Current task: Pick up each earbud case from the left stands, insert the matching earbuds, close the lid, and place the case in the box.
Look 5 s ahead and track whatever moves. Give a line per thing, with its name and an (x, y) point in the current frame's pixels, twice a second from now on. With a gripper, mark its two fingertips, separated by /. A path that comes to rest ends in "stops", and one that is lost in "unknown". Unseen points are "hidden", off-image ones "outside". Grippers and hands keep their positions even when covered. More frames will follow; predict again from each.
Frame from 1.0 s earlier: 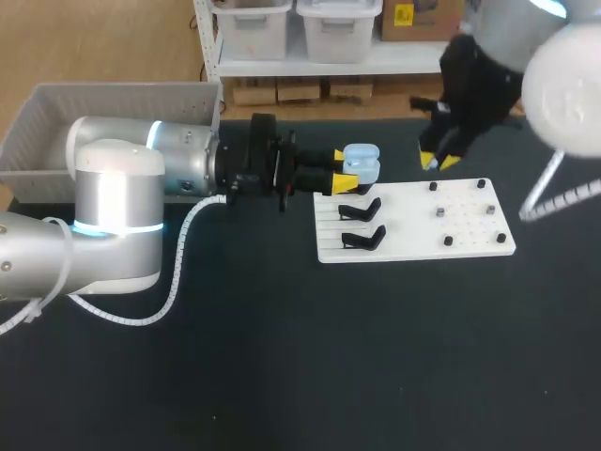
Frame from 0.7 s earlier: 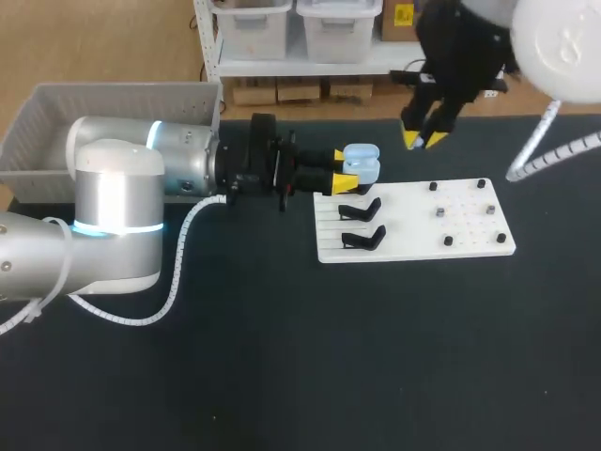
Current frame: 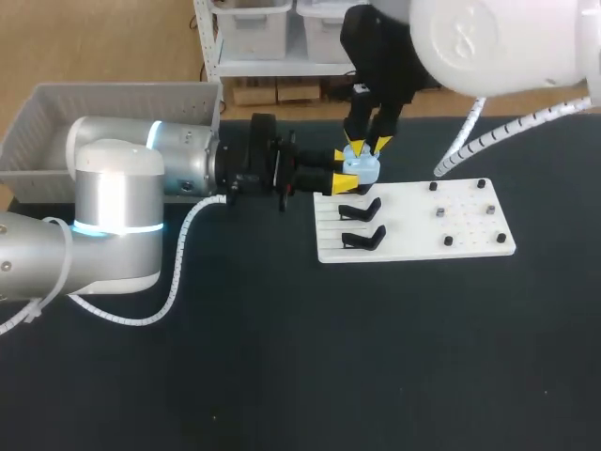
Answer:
light blue earbud: (365, 152) (363, 156) (361, 155) (359, 157) (357, 159) (356, 161) (355, 162) (354, 163) (354, 163) (354, 163) hidden
robot's right gripper: (359, 152)/(370, 151) (357, 155)/(368, 153) (355, 156)/(365, 154) (351, 159)/(360, 156) (351, 161)/(360, 158) (351, 161)/(361, 158) (350, 161)/(359, 159) (339, 143)/(378, 133) (364, 120)/(424, 122) (365, 144)/(423, 147) (365, 148)/(424, 148)

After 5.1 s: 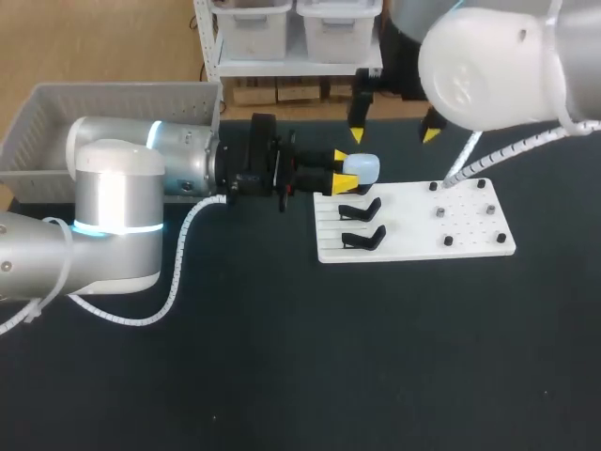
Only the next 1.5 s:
light blue earbud case: (362, 169) (276, 139) (191, 108) (105, 78)
robot's left gripper: (358, 166)/(357, 178) (321, 145)/(322, 156) (215, 100)/(219, 111) (95, 80)/(104, 88)
robot's right gripper: (362, 138)/(421, 138) (375, 117)/(442, 109) (382, 128)/(450, 119) (382, 128)/(451, 120)

